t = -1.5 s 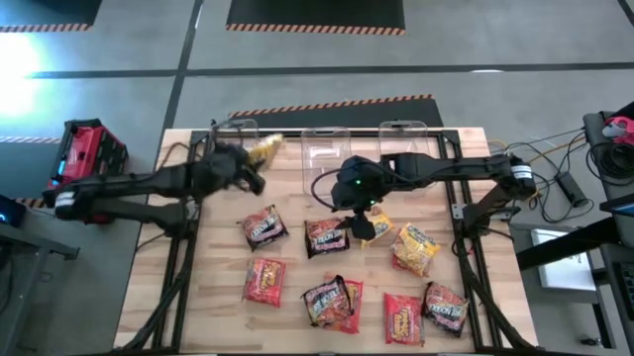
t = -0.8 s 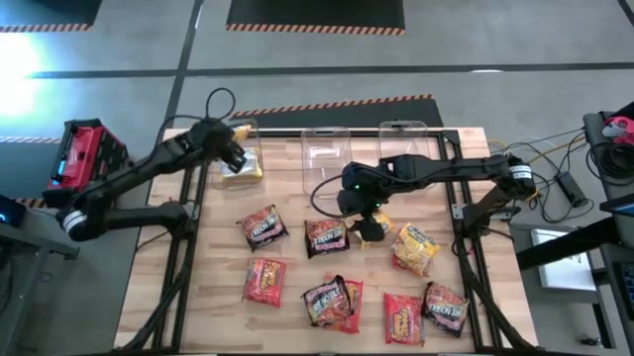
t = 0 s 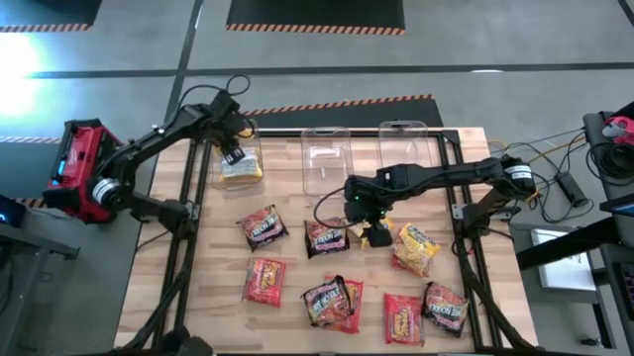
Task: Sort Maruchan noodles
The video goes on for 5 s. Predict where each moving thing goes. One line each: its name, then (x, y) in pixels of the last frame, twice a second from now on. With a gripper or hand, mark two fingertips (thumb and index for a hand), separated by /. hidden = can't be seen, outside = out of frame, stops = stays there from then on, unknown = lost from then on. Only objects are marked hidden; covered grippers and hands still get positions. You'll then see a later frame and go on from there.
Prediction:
robot's left gripper: (230, 140)/(233, 146) (235, 143)/(238, 148) (235, 136)/(240, 142) (224, 126)/(232, 134) (226, 127)/(234, 134) (225, 128)/(230, 132) (230, 128)/(236, 135) (220, 123)/(224, 127) (226, 126)/(229, 130) (228, 126)/(232, 129) (263, 168)/(265, 172)
robot's right gripper: (361, 238)/(356, 224) (361, 237)/(355, 224) (361, 237)/(355, 224) (361, 237)/(355, 224) (356, 237)/(350, 223) (349, 236)/(343, 222) (349, 236)/(342, 221) (348, 236)/(342, 221) (347, 235)/(341, 221) (344, 235)/(338, 220) (341, 235)/(341, 222)

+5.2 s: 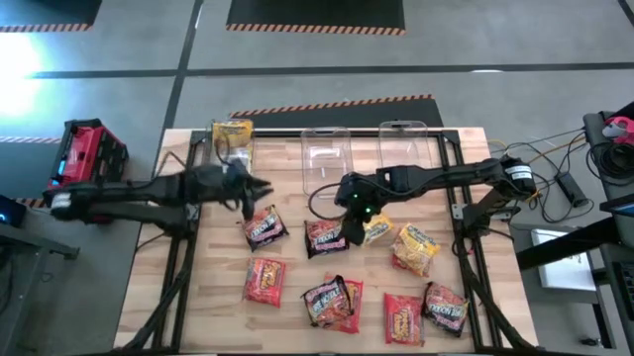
robot's left gripper: (272, 185)/(273, 190) (287, 241)/(288, 247) (297, 285)/(298, 290) (292, 301)/(295, 306) (291, 306)/(294, 310) (295, 315)/(302, 322) (304, 302)/(312, 306) (308, 303)/(316, 305) (314, 299)/(322, 303) stops
robot's right gripper: (340, 236)/(343, 225) (341, 255)/(346, 241) (340, 266)/(346, 254) (349, 293)/(354, 280) (347, 302)/(350, 287) (347, 302)/(349, 288) (344, 302)/(344, 287) stops

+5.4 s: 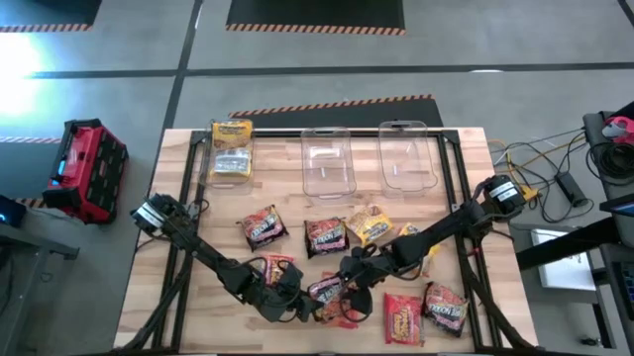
black noodle packet: (330, 299) (331, 298) (332, 294) (330, 270) (330, 221) (326, 155) (321, 144) (333, 141) (334, 143) (335, 143) (331, 139)
robot's left gripper: (318, 298)/(325, 303) (319, 300)/(323, 304) (320, 300)/(323, 303) (322, 282)/(325, 287) (318, 226)/(322, 231) (315, 158)/(318, 163) (311, 146)/(313, 151) (325, 147)/(326, 152) (324, 145)/(326, 150) (320, 140)/(323, 148) (320, 125)/(324, 134)
robot's right gripper: (342, 298)/(343, 283) (344, 300)/(344, 285) (349, 295)/(348, 280) (357, 277)/(357, 261) (358, 266)/(359, 251) (358, 236)/(362, 222) (358, 199)/(364, 186) (365, 166)/(372, 155) (354, 165)/(361, 154) (351, 171)/(356, 159) (341, 161)/(347, 150)

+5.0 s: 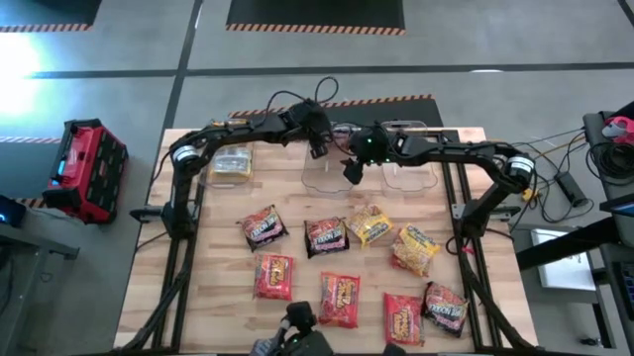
black noodle packet: (331, 139) (329, 139) (327, 149) (325, 158) stops
robot's left gripper: (320, 125)/(324, 134) (311, 125)/(316, 132) (308, 124)/(314, 131) (312, 138)/(316, 145) (318, 162)/(320, 171) (313, 217)/(314, 226) (306, 271)/(309, 277) (316, 296)/(320, 304) stops
robot's right gripper: (341, 161)/(347, 150) (341, 159)/(348, 148) (341, 162)/(346, 151) (343, 167)/(348, 156) (351, 179)/(355, 168) (356, 219)/(360, 209) (352, 275)/(359, 270) (359, 306)/(368, 300) (350, 305)/(357, 298) (339, 299)/(344, 291) (337, 303)/(341, 295)

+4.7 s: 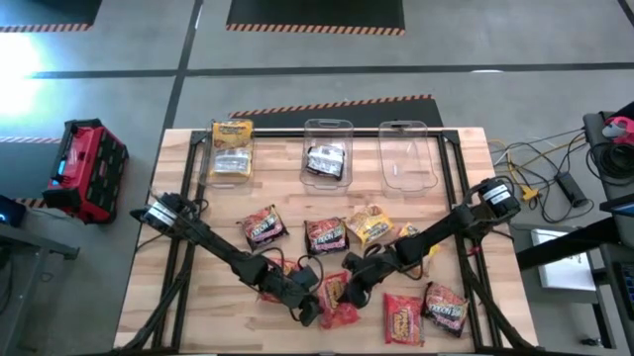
red noodle packet: (337, 300) (337, 297) (337, 294) (338, 291) (349, 269) (377, 218) (404, 166) (414, 156) (421, 147) (418, 144) (415, 141)
robot's left gripper: (320, 302)/(324, 310) (320, 298)/(325, 305) (323, 300)/(327, 308) (323, 291)/(326, 301) (309, 275)/(314, 285) (309, 267)/(314, 277) (309, 262)/(315, 272) (307, 253)/(314, 263) (306, 239)/(313, 248) (302, 229)/(310, 237) (300, 223)/(308, 230)
robot's right gripper: (337, 302)/(341, 294) (336, 300)/(339, 293) (337, 299)/(339, 293) (338, 297)/(339, 293) (342, 281)/(343, 276) (367, 221)/(370, 215) (402, 173)/(407, 167) (420, 155)/(425, 149) (421, 150)/(423, 144) (421, 149)/(421, 142) (415, 145)/(413, 139)

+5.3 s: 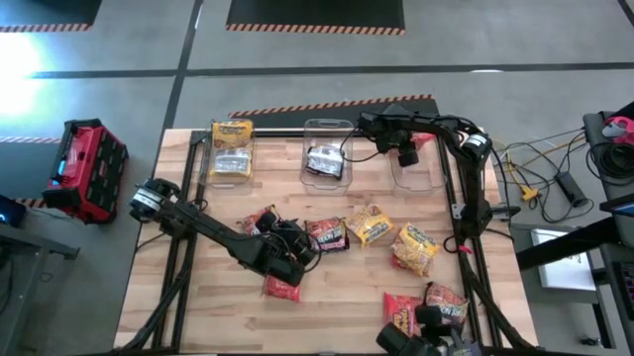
hand on the right: (442, 343)/(454, 330) (435, 334)/(445, 319) (443, 326)/(455, 312) (455, 341)/(466, 319) outside outside outside outside outside outside outside
robot's left gripper: (299, 219)/(307, 227) (298, 216)/(306, 224) (296, 213)/(305, 220) (296, 213)/(305, 220) (302, 219)/(310, 226) (310, 247)/(318, 255) (301, 281)/(306, 290) (311, 249)/(317, 258) (307, 239)/(314, 246) stops
robot's right gripper: (413, 144)/(412, 138) (409, 149)/(405, 140) (410, 141)/(406, 130) (406, 128)/(404, 115) (387, 149)/(395, 139) (385, 205)/(393, 195) (362, 271)/(366, 260) (356, 247)/(364, 238) (354, 244)/(362, 236) (344, 247)/(351, 239) (342, 249)/(349, 240)

